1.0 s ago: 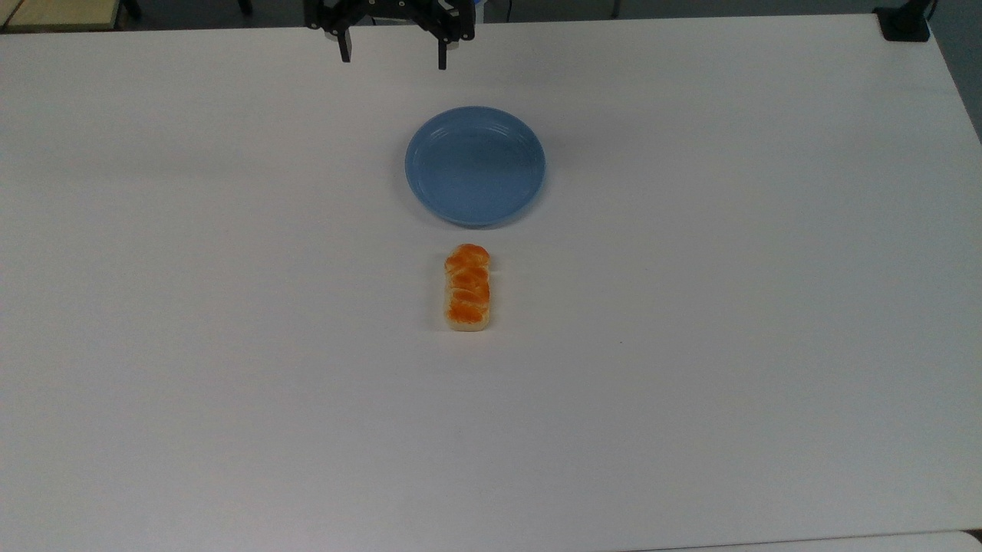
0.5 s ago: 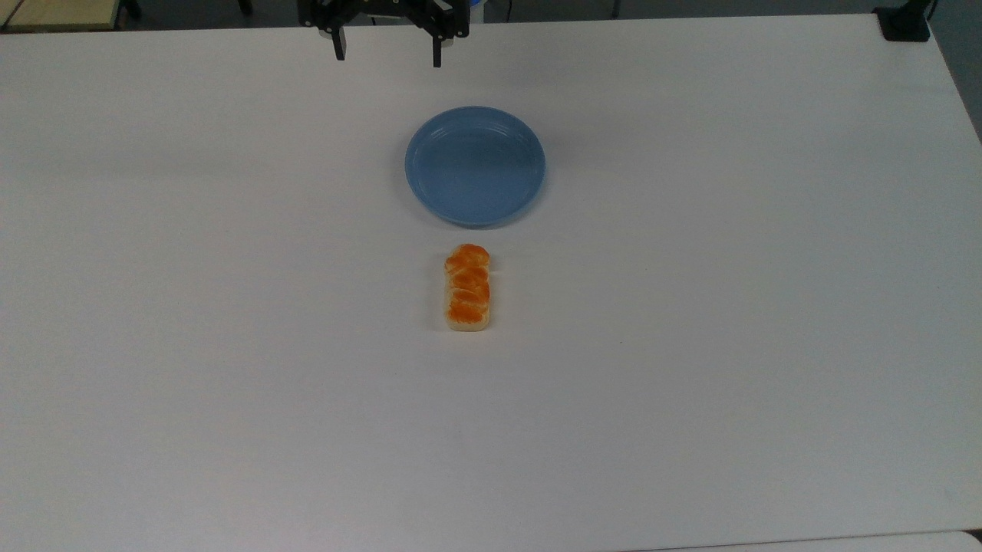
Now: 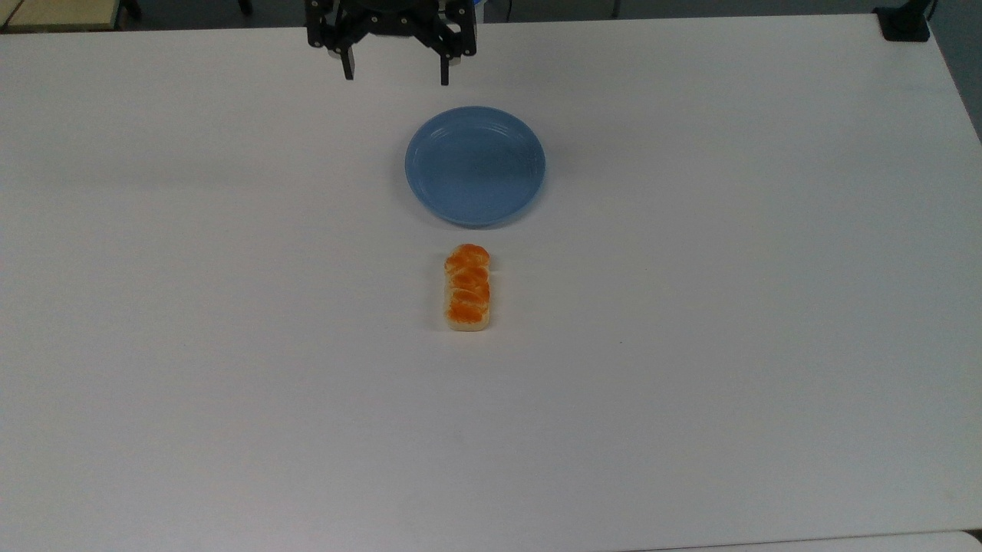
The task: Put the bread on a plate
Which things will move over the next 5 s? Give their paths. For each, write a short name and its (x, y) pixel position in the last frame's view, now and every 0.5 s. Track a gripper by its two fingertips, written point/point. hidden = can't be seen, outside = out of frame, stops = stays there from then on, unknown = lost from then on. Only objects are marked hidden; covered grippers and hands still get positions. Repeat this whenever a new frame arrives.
bread roll: (468, 287) (468, 287) (468, 287) (468, 287) (474, 266) (471, 220) (476, 180) (482, 168) stops
gripper: (354, 72)/(439, 77) (386, 167)/(465, 169) (428, 256)/(498, 256) (438, 288)/(504, 287) (462, 296)/(496, 296) (457, 247)/(490, 247) (461, 181)/(491, 180) (466, 177)/(499, 176) (450, 171)/(511, 169) (436, 124)/(509, 125) (403, 57)/(487, 61)

